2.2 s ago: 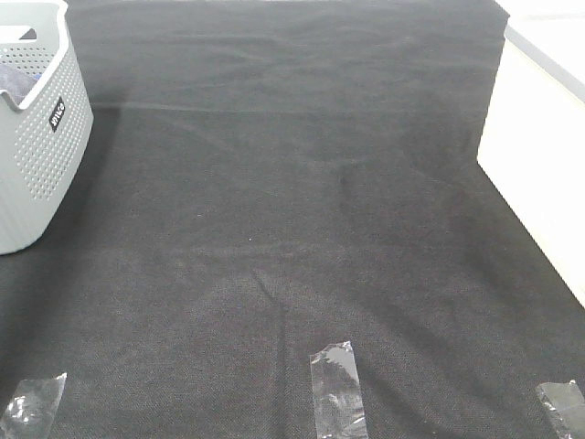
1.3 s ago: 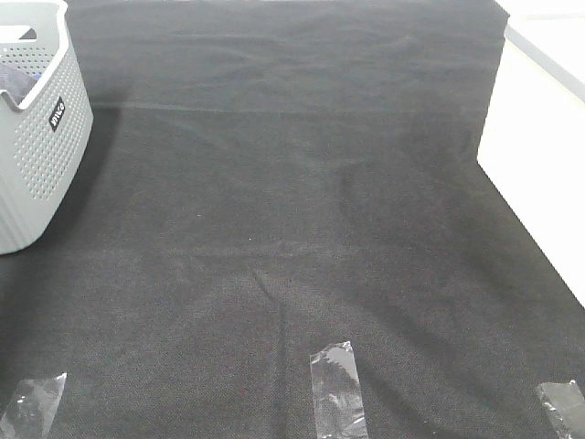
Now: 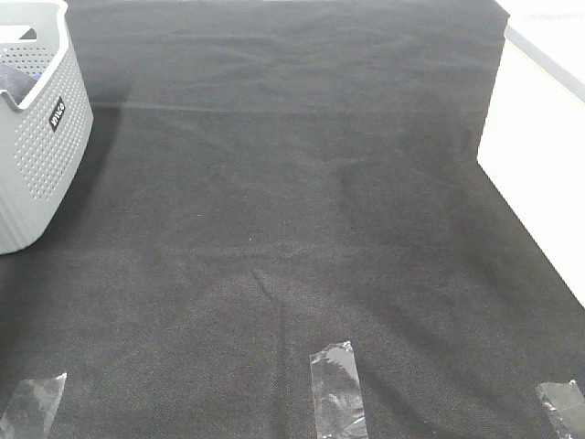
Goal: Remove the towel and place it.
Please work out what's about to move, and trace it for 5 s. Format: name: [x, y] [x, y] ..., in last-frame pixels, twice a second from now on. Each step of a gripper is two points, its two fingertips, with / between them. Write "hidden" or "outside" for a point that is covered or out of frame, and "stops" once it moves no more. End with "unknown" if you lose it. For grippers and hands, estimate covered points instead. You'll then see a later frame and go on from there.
grey towel: [11, 86] [11, 86] [11, 84] [9, 84] [42, 64] [79, 44] [136, 51] [176, 57] [194, 63] [196, 69] [198, 70]
right gripper: outside outside outside outside outside outside outside [349, 95]/[366, 52] [257, 99]/[279, 56] [266, 114]/[283, 80] [272, 115]/[282, 98]

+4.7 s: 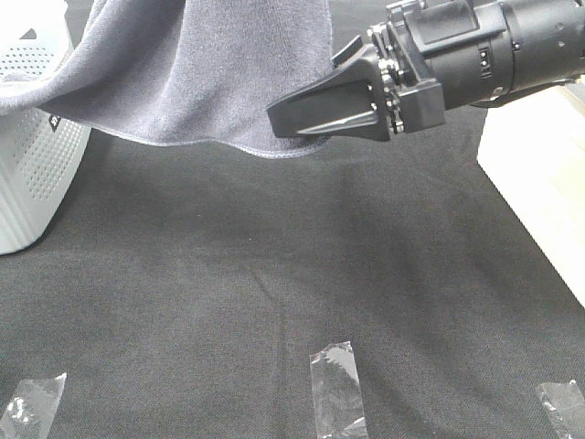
grey towel: [197, 71] [199, 69] [196, 62] [212, 48] [274, 74] [330, 99] [319, 84] [308, 70] [296, 71] [277, 66] [293, 62]
right gripper: [270, 121]/[285, 91] [274, 109]/[279, 102] [287, 82]/[291, 76] [359, 46]/[361, 40] outside outside outside outside outside outside outside

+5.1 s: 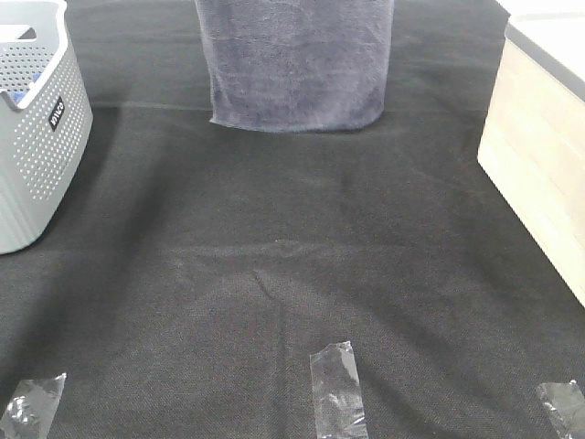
grey towel: [296, 62] [284, 66] [287, 72] [301, 73] [291, 70] [267, 71] [269, 79] [277, 97] [287, 136] [284, 248] [301, 304]

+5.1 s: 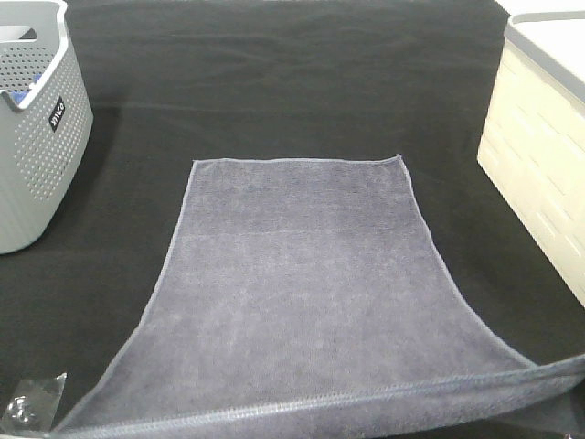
left gripper: outside outside outside outside outside outside [139, 296]/[215, 320] [111, 205]/[191, 220] [103, 142]/[180, 146] [123, 155]/[193, 156] [143, 167]/[208, 167]
right gripper: outside outside outside outside outside outside [426, 283]/[498, 270] [415, 199]/[486, 189] [402, 118]/[469, 117] [396, 124]/[459, 123] [388, 151]/[448, 149]

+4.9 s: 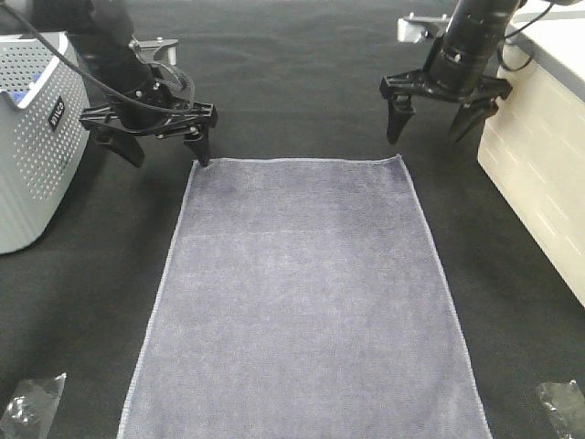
grey towel: [303, 311] [303, 311] [303, 311] [303, 311] [303, 311] [304, 310] [305, 302] [307, 293] [307, 279] [307, 272] [307, 282]
left gripper: [139, 166]/[205, 166] [154, 170]/[215, 172] [161, 178]/[218, 181] [165, 178]/[221, 180] [204, 175]/[250, 178] [222, 175]/[235, 176] [225, 146]/[236, 147] [228, 117]/[237, 118] [229, 83]/[237, 83] [229, 68]/[238, 66] [229, 91]/[238, 89]
right gripper: [392, 144]/[452, 141] [380, 168]/[437, 167] [379, 176]/[433, 175] [379, 175]/[429, 174] [363, 172]/[403, 171] [374, 173]/[386, 169] [373, 143]/[383, 139] [372, 113]/[380, 109] [367, 73]/[375, 71] [362, 55]/[369, 54] [357, 80]/[365, 80]

